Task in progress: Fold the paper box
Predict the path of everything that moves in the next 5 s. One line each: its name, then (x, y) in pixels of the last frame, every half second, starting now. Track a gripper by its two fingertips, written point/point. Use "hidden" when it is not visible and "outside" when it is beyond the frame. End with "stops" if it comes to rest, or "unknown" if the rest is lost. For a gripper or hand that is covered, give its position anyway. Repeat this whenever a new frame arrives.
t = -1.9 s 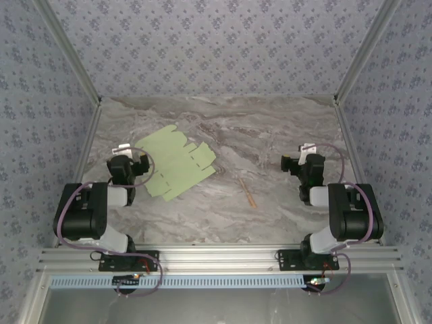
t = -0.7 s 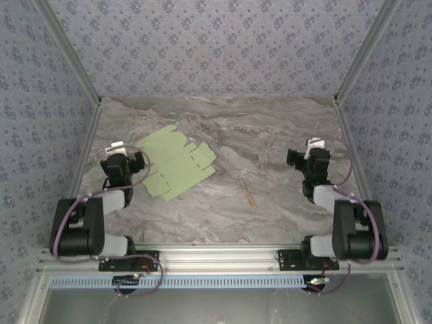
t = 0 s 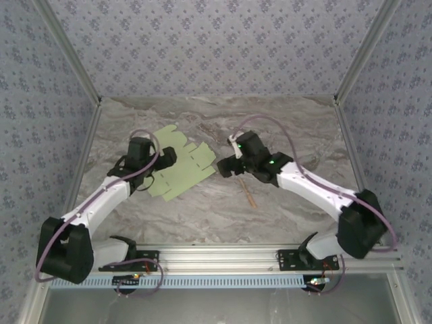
light green paper box blank: (175, 162) (175, 162) (180, 159) (186, 156) (193, 149) (186, 155) (185, 155) (182, 153) (181, 144) (182, 140) (195, 144)
robot's left gripper: (150, 160)/(171, 153) (136, 182)/(153, 169) (136, 183)/(153, 170) (142, 152)/(160, 144) (183, 106)/(197, 124) (208, 121)/(210, 139) (216, 130)/(216, 135) (212, 125)/(212, 125) (191, 106)/(191, 106) (189, 101)/(189, 101) (175, 102)/(187, 115)
robot's right gripper: (223, 164)/(243, 155) (207, 158)/(221, 155) (206, 156)/(213, 155) (218, 142)/(218, 142) (226, 133)/(227, 133) (225, 138)/(225, 138) (225, 138)/(225, 137) (233, 138)/(239, 120) (224, 143)/(230, 130) (222, 135)/(223, 132) (227, 143)/(228, 142)

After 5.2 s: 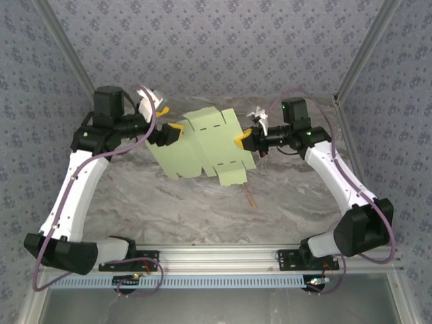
light green paper box blank: (200, 146) (200, 150) (199, 154) (197, 158) (195, 157) (194, 155) (207, 148) (202, 163) (205, 168) (203, 171) (202, 175)
robot's left gripper: (168, 111)/(182, 127) (182, 128)/(190, 145) (194, 137)/(195, 139) (192, 138)/(193, 138) (190, 132)/(190, 132) (185, 133)/(186, 133) (163, 133)/(173, 133) (187, 161)/(195, 160) (200, 164)/(203, 163) (205, 168)/(207, 168) (208, 167)/(209, 166)
robot's right gripper: (235, 142)/(235, 141) (236, 148)/(236, 148) (232, 146)/(232, 146) (227, 137)/(228, 137) (221, 129)/(221, 129) (218, 130)/(218, 130) (232, 137)/(232, 137) (225, 149)/(226, 149) (227, 150)/(227, 150) (224, 152)/(224, 152) (215, 153)/(216, 153)

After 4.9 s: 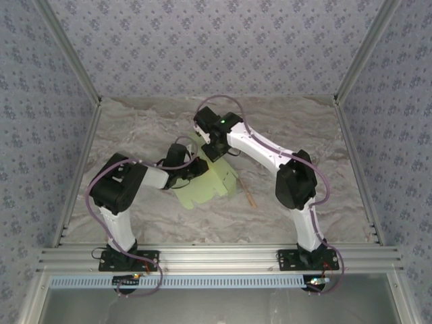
light green paper box blank: (202, 174) (200, 176) (199, 177) (199, 176) (197, 174) (196, 172) (201, 167) (209, 161) (211, 162) (211, 165) (211, 168)
robot's left gripper: (208, 167)/(209, 167) (207, 166)/(208, 165) (204, 165)/(205, 164) (197, 168)/(201, 165) (184, 179)/(189, 175) (177, 180)/(182, 175) (167, 177)/(173, 171) (165, 167)/(176, 164) (175, 156)/(187, 157) (188, 156)/(197, 157) (188, 155)/(194, 156)
robot's right gripper: (216, 153)/(216, 153) (210, 153)/(210, 153) (202, 157)/(202, 156) (208, 148)/(208, 147) (205, 144)/(205, 143) (199, 142)/(199, 142) (199, 142)/(199, 142) (214, 131)/(214, 130) (223, 143)/(223, 142) stops

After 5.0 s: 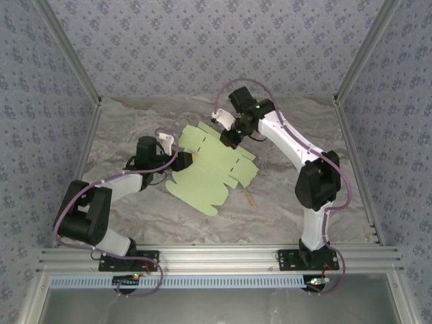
light green paper box blank: (211, 168) (211, 169) (210, 171) (210, 173) (210, 173) (208, 171) (208, 171) (207, 173) stops
robot's left gripper: (188, 155)/(194, 156) (189, 157)/(191, 157) (192, 160)/(195, 161) (196, 162)/(200, 165) (197, 163)/(202, 165) (194, 160)/(200, 163) (179, 145)/(187, 148) (186, 135)/(193, 138) (189, 132)/(195, 136) (193, 135)/(198, 138) (204, 143)/(207, 147)
robot's right gripper: (223, 142)/(223, 142) (222, 143)/(222, 143) (221, 145)/(222, 144) (220, 147)/(220, 147) (221, 147)/(221, 147) (220, 147)/(221, 146) (219, 145)/(219, 145) (216, 148)/(216, 147) (215, 149)/(215, 148) (218, 151)/(218, 150) (217, 147)/(217, 147)

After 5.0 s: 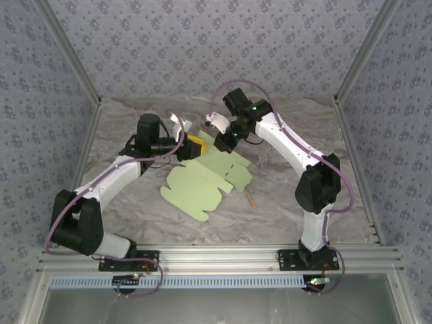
robot's left gripper: (203, 143)/(207, 147) (191, 141)/(197, 146) (185, 134)/(193, 139) (193, 135)/(199, 141) stops

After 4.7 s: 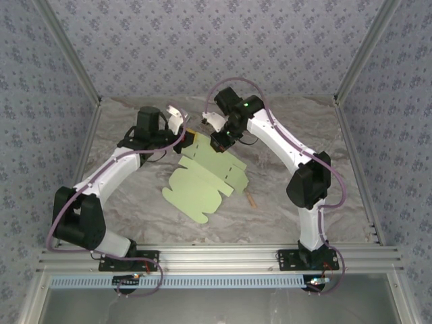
light green paper box blank: (205, 175) (205, 177) (206, 179) (206, 180) (203, 178) (201, 176) (200, 175) (198, 174) (194, 171) (195, 168) (202, 167)
robot's left gripper: (197, 136)/(197, 136) (196, 140)/(199, 144) (196, 141)/(198, 143) (196, 140)/(200, 145) (197, 142)/(197, 142) (196, 134)/(196, 134) (195, 133)/(197, 135) (196, 136)/(196, 136) (195, 132)/(195, 132) (192, 132)/(198, 134) (171, 131)/(181, 134)
robot's right gripper: (215, 149)/(215, 149) (215, 153)/(216, 153) (216, 152)/(216, 152) (214, 153)/(214, 152) (214, 152)/(214, 152) (210, 147)/(211, 147) (210, 145)/(210, 145) (211, 147)/(212, 147) (206, 146)/(207, 145) (209, 143)/(209, 143) (215, 141)/(215, 141)

